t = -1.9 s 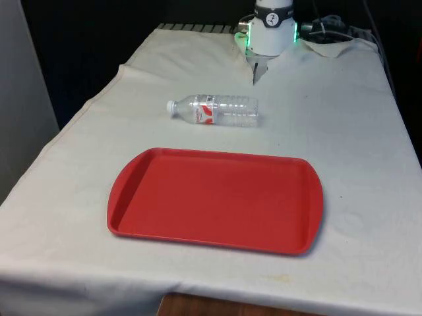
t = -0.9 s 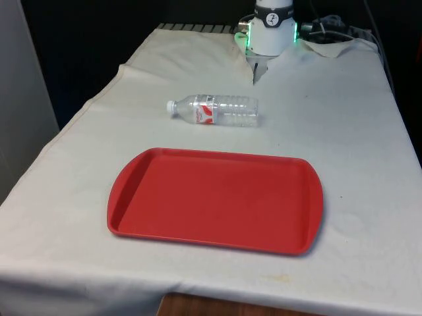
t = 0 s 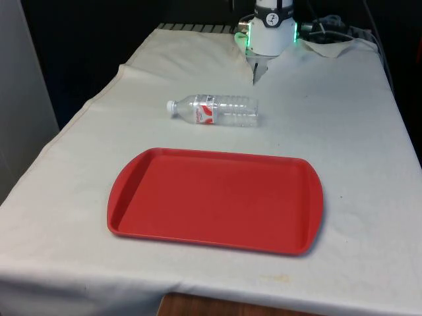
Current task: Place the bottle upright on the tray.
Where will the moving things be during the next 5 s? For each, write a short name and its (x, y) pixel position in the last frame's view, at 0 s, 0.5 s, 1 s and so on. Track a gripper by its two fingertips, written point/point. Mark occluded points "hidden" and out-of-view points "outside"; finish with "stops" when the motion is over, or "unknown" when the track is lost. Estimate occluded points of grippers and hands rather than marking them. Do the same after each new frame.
black two-finger gripper: (233, 10)/(280, 11) (225, 20)/(272, 21) (216, 30)/(261, 31) (210, 39)/(254, 40) (206, 45)/(249, 48) (205, 51)/(247, 55) (204, 58)/(244, 62) (201, 66)/(241, 70) (200, 72)/(239, 77) (199, 78)/(237, 83) (200, 81)/(238, 86)

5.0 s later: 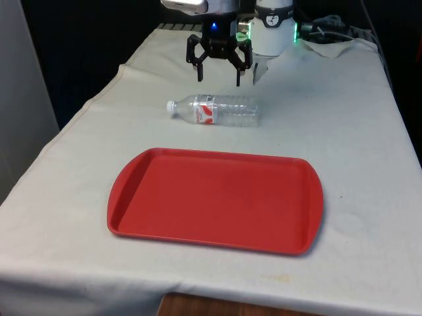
black two-finger gripper: (200, 81)/(238, 86) (200, 81)/(238, 86) (201, 81)/(237, 88) (201, 81)/(235, 90) (202, 80)/(234, 91) (202, 80)/(232, 91) (204, 79)/(231, 91) (205, 78)/(230, 92) (207, 78)/(228, 92) (208, 78)/(227, 93) (210, 77)/(225, 93)

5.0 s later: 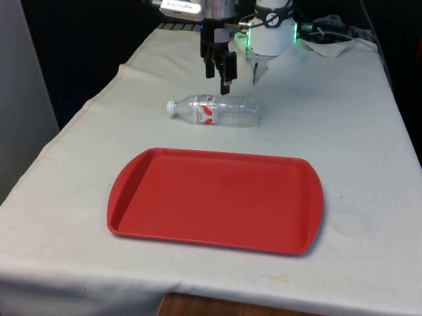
black two-finger gripper: (210, 77)/(225, 93) (212, 77)/(223, 94) (213, 77)/(221, 94) (214, 78)/(219, 95) (216, 78)/(217, 95) (216, 81)/(216, 99) (215, 83)/(212, 99) (211, 83)/(206, 100) (207, 82)/(201, 100) stops

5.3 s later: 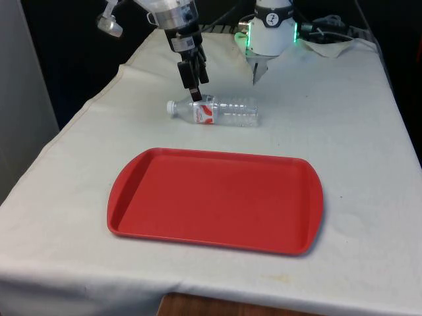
black two-finger gripper: (204, 82)/(197, 100) (203, 83)/(196, 101) (201, 84)/(194, 103) (201, 86)/(194, 105) (203, 88)/(196, 107) (203, 90)/(196, 108) (202, 92)/(194, 110) (198, 96)/(191, 115) (194, 96)/(188, 116) (193, 97)/(187, 119) (194, 97)/(190, 120)

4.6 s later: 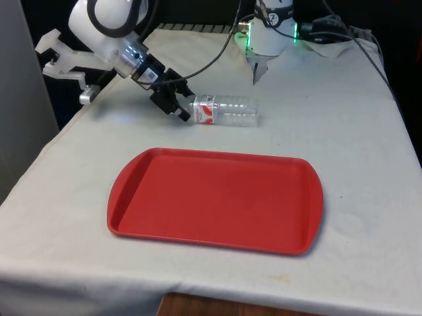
black two-finger gripper: (193, 97)/(187, 119) (195, 97)/(191, 120) (196, 98)/(192, 120) (197, 98)/(193, 121) (198, 98)/(194, 121) (199, 98)/(196, 121) (201, 98)/(198, 122) (202, 99)/(200, 122) (208, 99)/(206, 123) (211, 98)/(208, 122) (213, 98)/(212, 116)

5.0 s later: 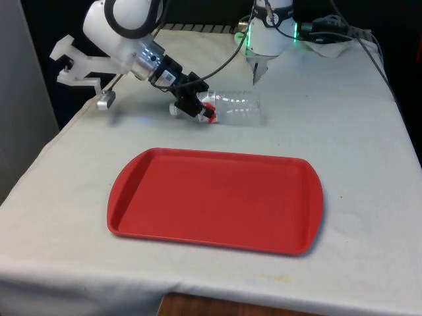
clear plastic bottle with red label: (218, 107) (221, 103) (223, 98) (223, 85) (223, 70) (221, 65) (218, 63) (217, 60) (215, 57) (213, 54) (211, 52)
black two-finger gripper: (213, 98)/(212, 116) (216, 93)/(214, 111) (218, 87)/(217, 106) (218, 74)/(216, 93) (216, 58)/(214, 79) (213, 52)/(211, 74) (210, 49)/(208, 70) (209, 45)/(205, 67) (207, 42)/(203, 64) (205, 38)/(201, 60) (203, 34)/(200, 57)

